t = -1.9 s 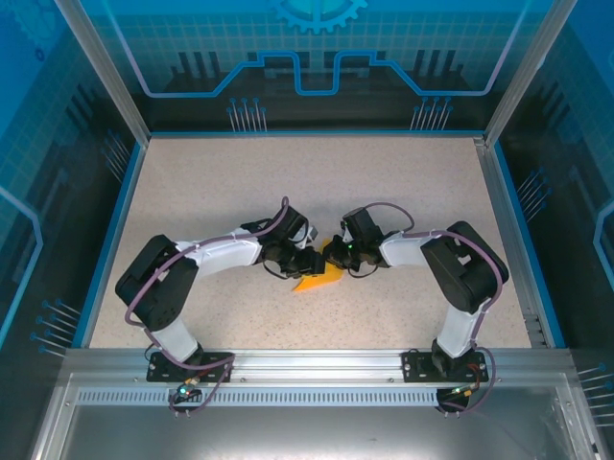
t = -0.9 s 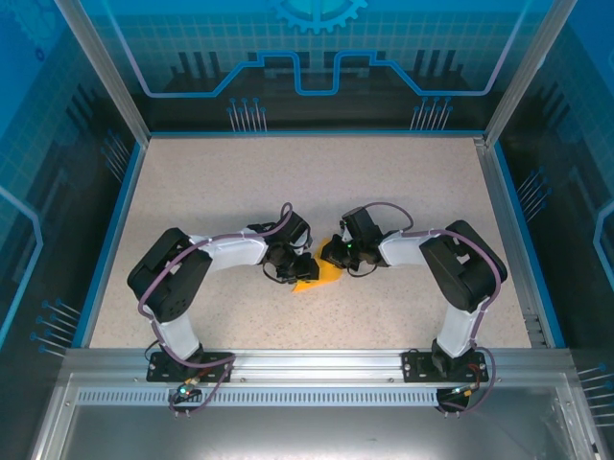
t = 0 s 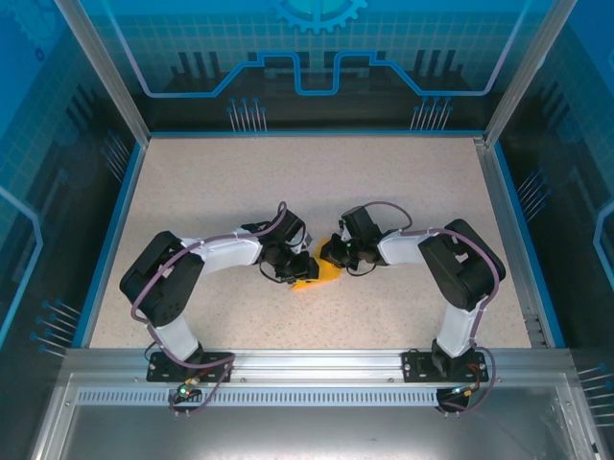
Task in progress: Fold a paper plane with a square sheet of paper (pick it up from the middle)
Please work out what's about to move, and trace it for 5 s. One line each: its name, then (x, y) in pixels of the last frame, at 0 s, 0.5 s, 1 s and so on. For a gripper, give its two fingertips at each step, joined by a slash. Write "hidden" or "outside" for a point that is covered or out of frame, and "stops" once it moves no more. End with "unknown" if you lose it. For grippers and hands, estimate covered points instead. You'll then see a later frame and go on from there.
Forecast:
robot's left gripper: (309, 281)/(316, 279) (303, 281)/(310, 279) (302, 282)/(309, 281) (301, 282)/(307, 280) (298, 282)/(301, 281) (297, 284)/(301, 283) (294, 286)/(298, 285) stops
robot's right gripper: (322, 258)/(323, 259) (322, 259)/(323, 259) (321, 258)/(323, 259) (321, 259)/(323, 259) (321, 259)/(323, 259) (321, 259)/(323, 259) (321, 259)/(323, 259) (321, 259)/(323, 259) (321, 258)/(323, 259) (309, 259)/(311, 260) (306, 268)/(308, 268)

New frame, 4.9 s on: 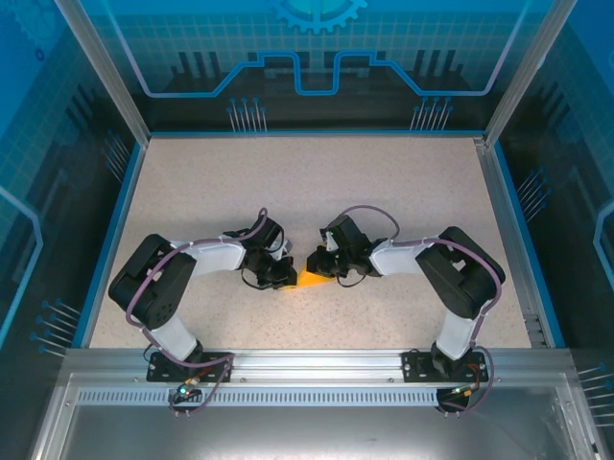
robot's right gripper: (307, 268)/(309, 269) (306, 269)/(308, 270) (306, 269)/(308, 269) (306, 265)/(308, 266) (306, 269)/(308, 269) (306, 271)/(308, 271) (336, 249)/(338, 250) (317, 256)/(318, 256) (303, 273)/(303, 273) (320, 262)/(320, 262) (339, 242)/(339, 242)

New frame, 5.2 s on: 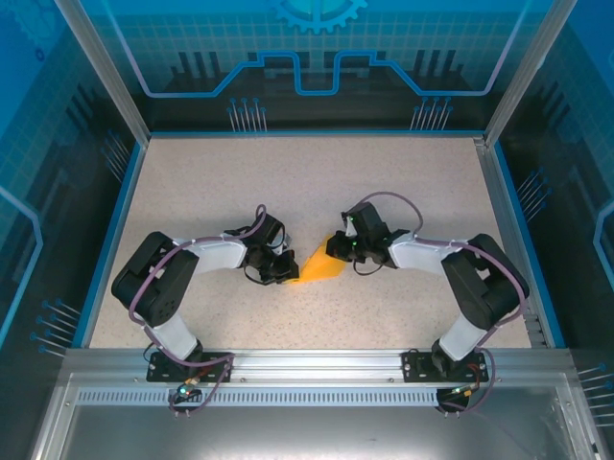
robot's left gripper: (296, 279)/(296, 279) (297, 275)/(298, 275) (310, 267)/(312, 266) (303, 279)/(305, 279) (304, 275)/(306, 274) (303, 277)/(304, 277) (296, 281)/(297, 281) (289, 282)/(290, 282) (278, 285)/(279, 284) (306, 269)/(307, 268) (310, 270)/(310, 270)
robot's right gripper: (328, 250)/(328, 250) (322, 261)/(323, 261) stops

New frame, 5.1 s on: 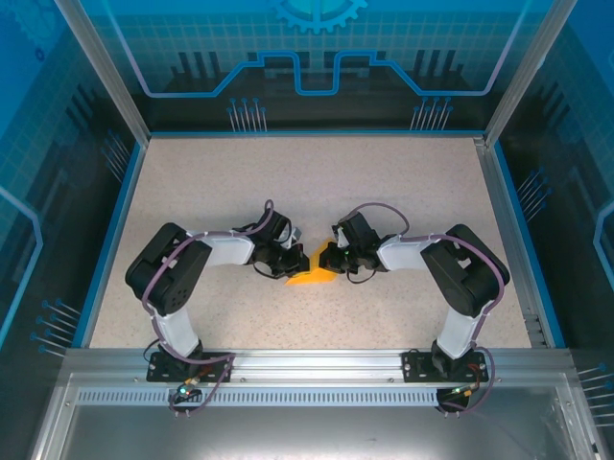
folded orange paper: (321, 264) (321, 264) (321, 264) (321, 264) (319, 263) (316, 263) (317, 256) (321, 229) (315, 224) (313, 224) (290, 228)
robot's left gripper: (309, 272)/(309, 272) (309, 272)/(309, 272) (308, 272)/(310, 271) (292, 249)/(309, 243) (276, 255)/(298, 245) (273, 258)/(297, 247) (272, 261)/(294, 247) (292, 244)/(305, 227) (310, 233)/(315, 224) (310, 230)/(311, 229) (292, 231)/(294, 230)
robot's right gripper: (321, 265)/(321, 265) (335, 256)/(336, 256) (359, 241)/(361, 241) (336, 251)/(351, 260) (328, 255)/(339, 263) (323, 248)/(330, 254) (319, 248)/(320, 249) (325, 215)/(325, 215) (317, 209)/(317, 210) (319, 210)/(322, 216) (349, 214)/(368, 223)

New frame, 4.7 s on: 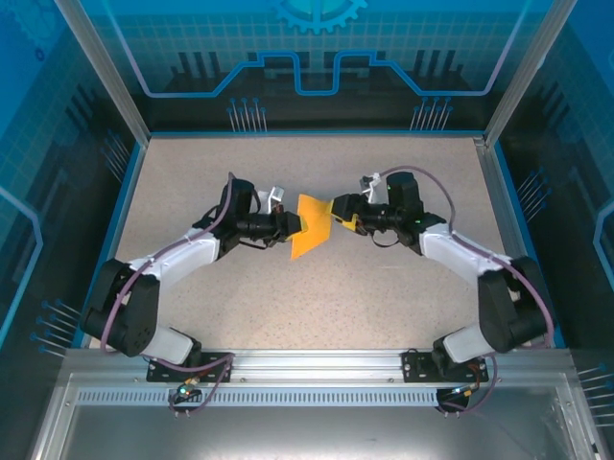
folded orange paper: (312, 223) (276, 232) (287, 241) (292, 245) (292, 245) (294, 247) (306, 255) (311, 258) stops
robot's left gripper: (306, 229)/(307, 228) (276, 230)/(279, 230) (276, 235)/(285, 238) (280, 229)/(306, 224) (231, 249)/(256, 230) (234, 248)/(258, 228) (242, 247)/(265, 227) (257, 254)/(279, 234) (278, 269)/(297, 252) (292, 275)/(305, 263) (296, 273)/(306, 265)
robot's right gripper: (328, 209)/(337, 218) (359, 227)/(381, 238) (367, 239)/(390, 250) (349, 246)/(371, 254) (269, 245)/(285, 247) (279, 261)/(294, 260) (309, 277)/(321, 273) (309, 261)/(322, 262) (314, 261)/(327, 263) stops

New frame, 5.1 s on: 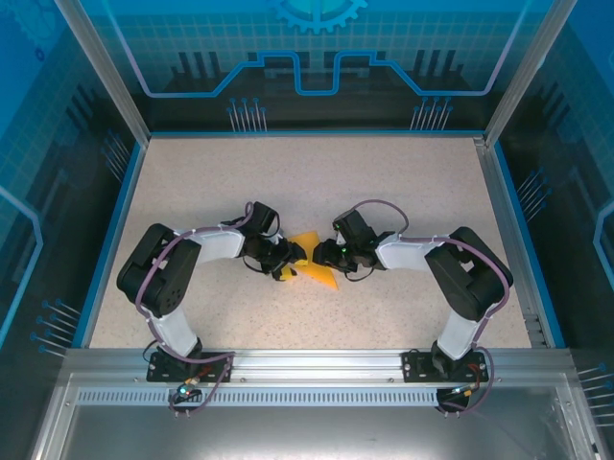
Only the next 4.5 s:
robot's left gripper: (296, 274)/(306, 265) (299, 269)/(305, 264) (303, 266)/(304, 266) (304, 261)/(305, 261) (304, 262)/(304, 261) (303, 262)/(304, 261) (291, 248)/(300, 241) (288, 248)/(298, 240) (298, 252)/(306, 246) (306, 251)/(312, 246)
robot's right gripper: (316, 259)/(327, 263) (316, 259)/(327, 263) (319, 252)/(339, 251) (315, 275)/(330, 256) (313, 269)/(319, 257) (313, 265)/(316, 260) (318, 264)/(318, 264) stops

